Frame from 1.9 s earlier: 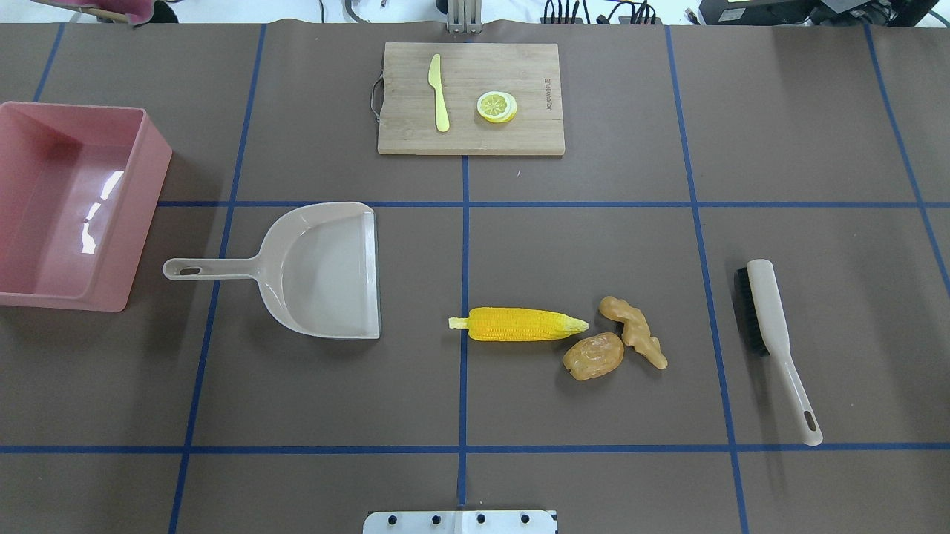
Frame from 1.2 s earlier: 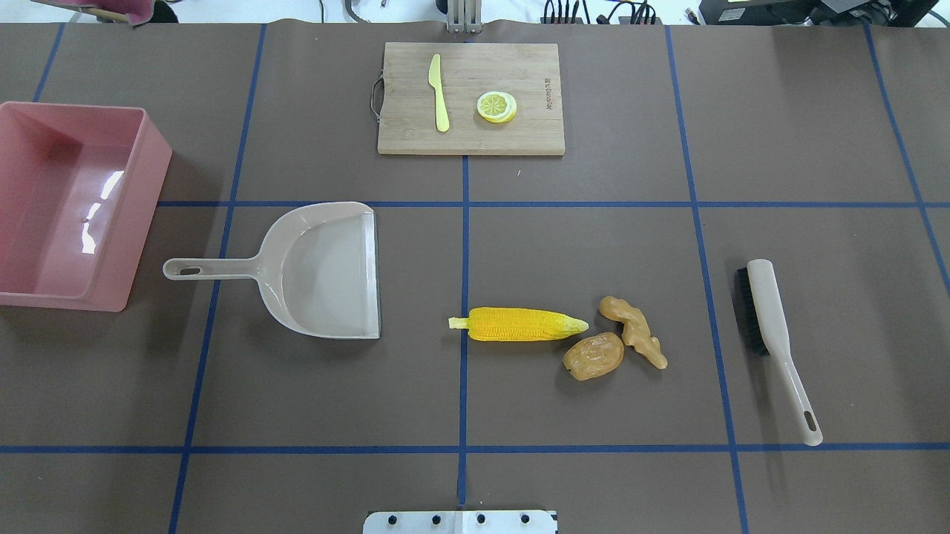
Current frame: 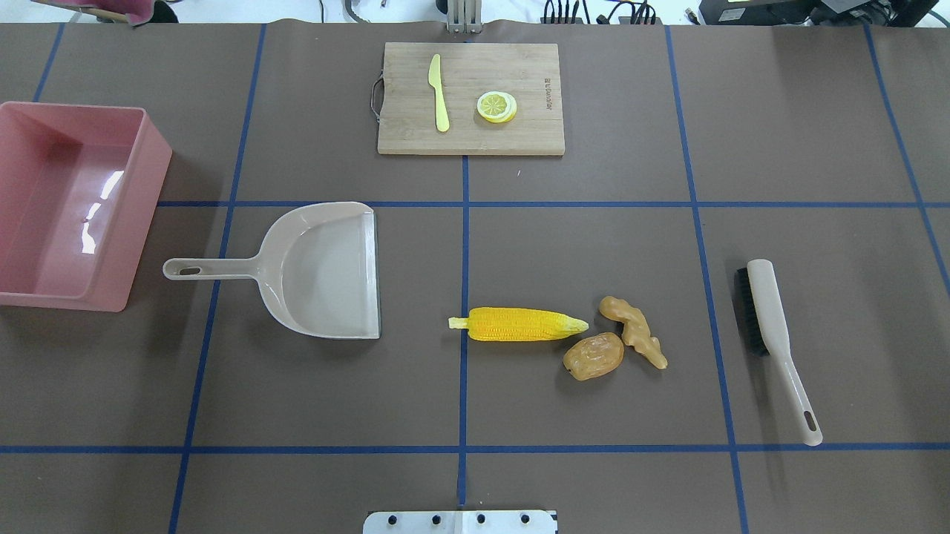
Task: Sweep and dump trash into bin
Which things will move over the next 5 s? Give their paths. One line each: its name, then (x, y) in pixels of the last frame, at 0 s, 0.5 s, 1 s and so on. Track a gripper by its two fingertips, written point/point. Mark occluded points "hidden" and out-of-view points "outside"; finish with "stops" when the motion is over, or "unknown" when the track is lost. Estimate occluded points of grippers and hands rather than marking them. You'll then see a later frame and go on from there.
robot's left gripper: outside outside outside outside outside outside/(40, 206) (74, 167)/(91, 229) (143, 188)/(145, 246) (196, 233)/(193, 288) (204, 241)/(202, 294) (209, 241)/(207, 292)
robot's right gripper: outside outside outside (885, 326)/(940, 336) (793, 374)/(848, 384) (766, 382)/(818, 390) (761, 398)/(806, 404) (767, 407)/(796, 411) (767, 405)/(795, 409) (772, 401)/(797, 405) (777, 400)/(794, 403)

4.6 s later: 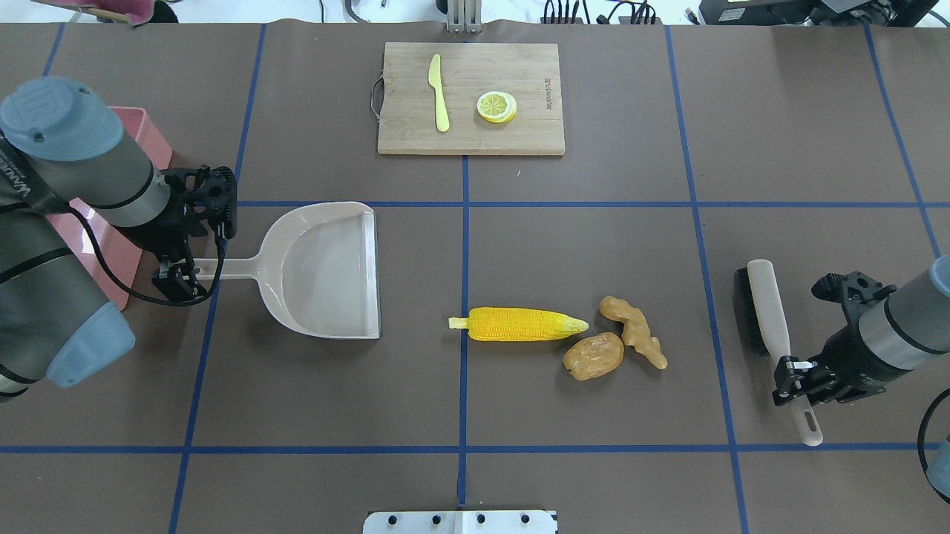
beige dustpan: (304, 270) (304, 270) (304, 270) (310, 268) (332, 262) (354, 256) (378, 286) (398, 317) (406, 329) stops
white brush with black bristles: (775, 338) (769, 339) (764, 340) (761, 349) (763, 378) (766, 406) (745, 427) (724, 443) (717, 449) (714, 425) (699, 418)
robot's left gripper: (204, 241)/(202, 294) (210, 241)/(209, 292) (215, 246)/(214, 295) (221, 268)/(221, 277) (224, 268)/(224, 269) (261, 251)/(261, 252) (299, 285)/(299, 286) (314, 312)/(314, 313) (321, 323)/(321, 324) stops
robot's right gripper: (773, 401)/(795, 404) (779, 400)/(795, 403) (770, 400)/(787, 403) (763, 415)/(779, 416) (772, 446)/(787, 447) (776, 480)/(792, 482) (760, 497)/(776, 500) (726, 516)/(743, 521) (716, 523)/(733, 528) (713, 498)/(730, 502) (707, 494)/(722, 497)

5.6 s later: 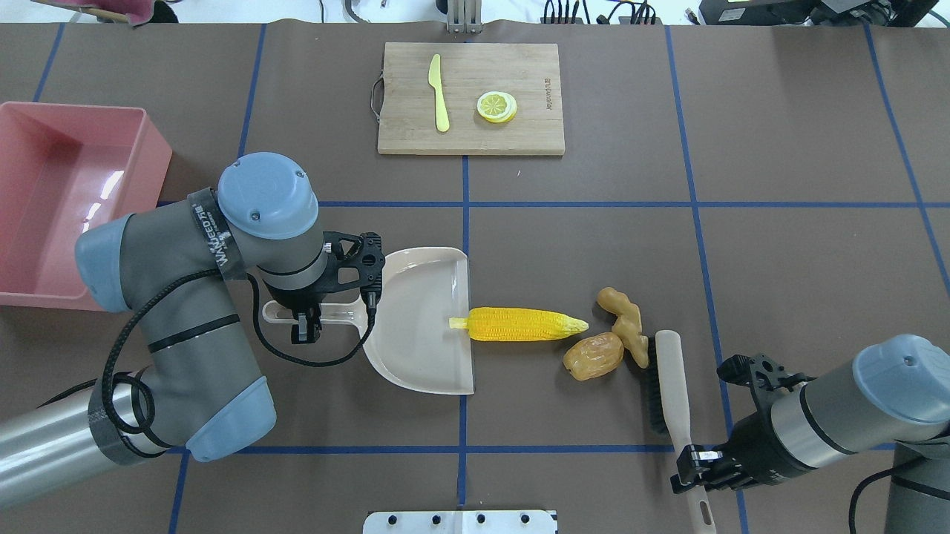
white brush with black bristles: (675, 418) (634, 409) (587, 406) (548, 409) (549, 394) (586, 357) (670, 341) (674, 348) (633, 347) (589, 341) (556, 345)
yellow corn cob: (518, 323) (518, 323) (512, 312) (511, 308) (512, 309) (512, 309) (512, 309) (512, 309) (506, 309) (490, 307) (480, 302)
brown potato: (594, 356) (577, 360) (543, 361) (510, 361) (495, 363) stops
ginger root: (625, 323) (600, 310) (595, 305) (595, 307) (595, 307) (595, 307) (595, 307) (591, 309) (574, 311) (544, 313) (522, 322)
robot's right gripper: (676, 487)/(691, 489) (631, 474)/(647, 476) (585, 470)/(601, 473) (538, 478)/(556, 479) (525, 463)/(543, 465) (586, 414)/(604, 418) (686, 400)/(703, 402) (686, 416)/(703, 416) (639, 412)/(655, 412) (580, 400)/(596, 399) (557, 408)/(573, 407)

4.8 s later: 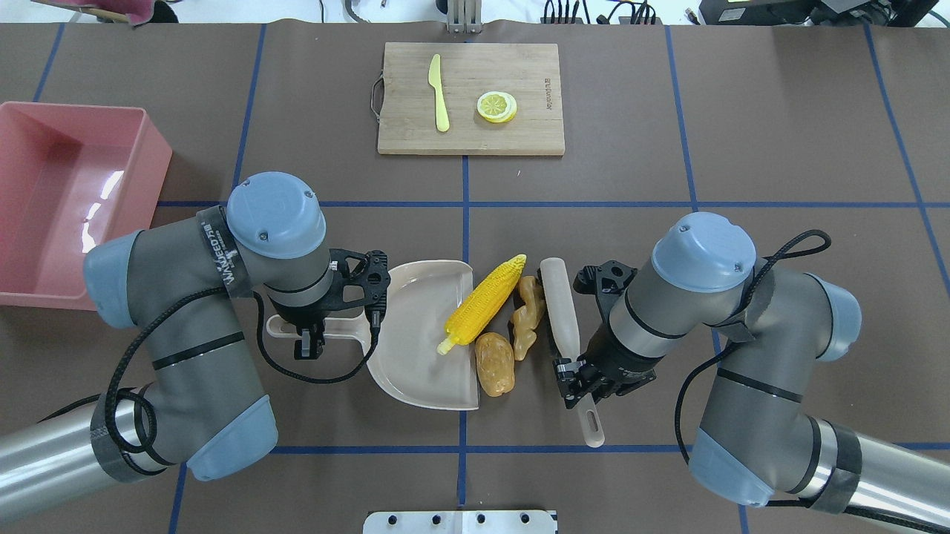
beige dustpan: (405, 334) (404, 335) (404, 335) (404, 335) (404, 335) (405, 335) (408, 332) (407, 315) (371, 265) (335, 215) (212, 184)
white brush with black bristles: (564, 340) (548, 351) (520, 367) (490, 380) (471, 387) (504, 369) (542, 340) (582, 293) (617, 255) (652, 217) (753, 235)
yellow corn cob: (482, 303) (478, 301) (469, 296) (454, 288) (453, 284) (455, 283) (458, 280) (452, 261) (405, 211) (357, 160) (229, 136)
brown potato: (494, 363) (493, 365) (459, 371) (421, 365) (417, 364) (419, 363) (422, 361) (420, 344) (384, 300) (347, 255) (227, 227)
ginger root: (527, 316) (517, 328) (490, 341) (460, 349) (449, 350) (451, 350) (455, 347) (454, 329) (418, 277) (383, 225) (265, 195)
robot's left gripper: (320, 334)/(320, 334) (318, 335)/(318, 335) (318, 335)/(318, 336) (318, 335)/(318, 335) (318, 335)/(318, 335) (321, 333)/(321, 334) (321, 331)/(321, 332) (330, 324)/(330, 325) (317, 303)/(317, 304) (261, 260)/(261, 260) (127, 218)/(127, 219)
robot's right gripper: (562, 405)/(579, 404) (550, 412)/(567, 412) (520, 427)/(538, 427) (484, 442)/(502, 443) (461, 449)/(479, 450) (473, 441)/(492, 443) (523, 408)/(542, 411) (577, 350)/(594, 352) (585, 320)/(601, 320) (622, 280)/(638, 280) (770, 290)/(786, 290)

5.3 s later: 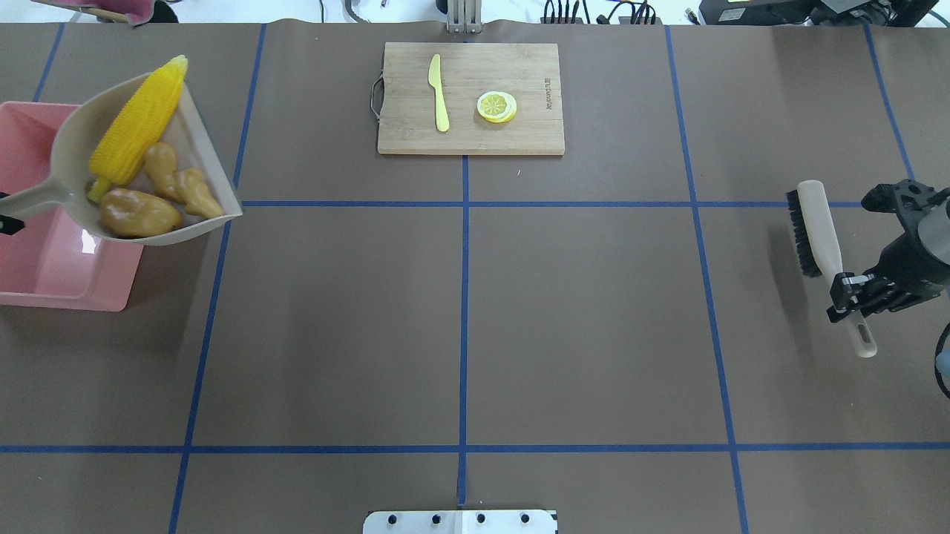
beige dustpan: (123, 169) (37, 183) (3, 194) (0, 214) (0, 252) hidden hidden hidden hidden hidden (10, 149)
white brush with black bristles: (825, 257) (839, 272) (836, 278) (834, 289) (840, 300) stops
yellow corn cob: (138, 126) (36, 140) (0, 111) hidden hidden hidden hidden hidden (46, 195) (31, 190) (31, 190)
brown potato: (140, 214) (29, 230) (0, 234) hidden hidden hidden hidden hidden (73, 277) stops
ginger root: (180, 181) (72, 199) (16, 211) (2, 212) hidden hidden hidden hidden (83, 252) stops
robot's left gripper: (23, 218)/(23, 219) outside outside outside outside outside outside outside outside outside outside
robot's right gripper: (824, 317)/(841, 318) (843, 332)/(859, 333) (842, 339)/(858, 340) (838, 341)/(864, 343) (834, 325)/(888, 330) (927, 270)/outside outside outside outside outside outside

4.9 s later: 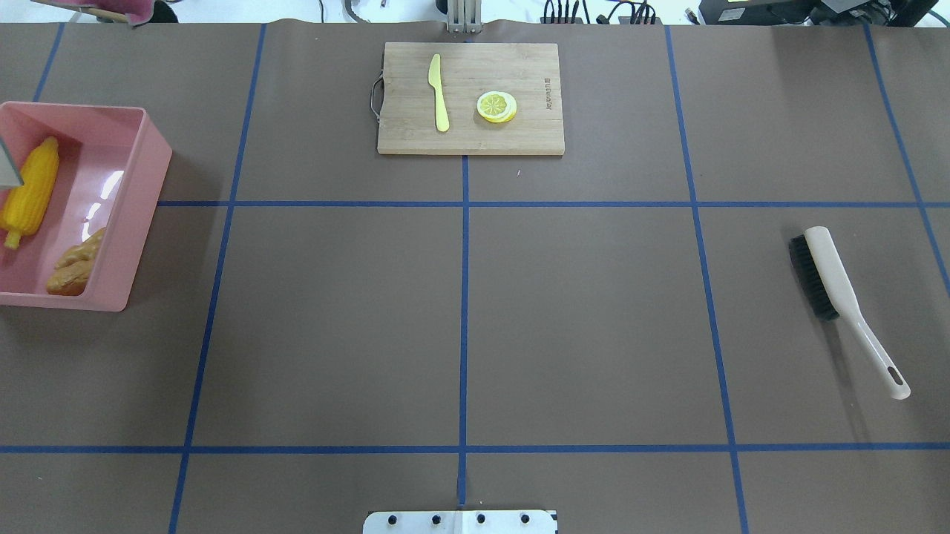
beige dustpan: (0, 160) (83, 159) (208, 215) (298, 253) (328, 268) (337, 273) (344, 274) (347, 277) stops
robot's left gripper: outside outside (97, 189)/(97, 190) (212, 241)/(212, 242) (238, 259)/(238, 260) (255, 266)/(254, 266) (263, 268)/(263, 268) (268, 263)/(265, 276) (270, 245)/(261, 285) (246, 214)/(258, 265) (114, 137)/(149, 179)

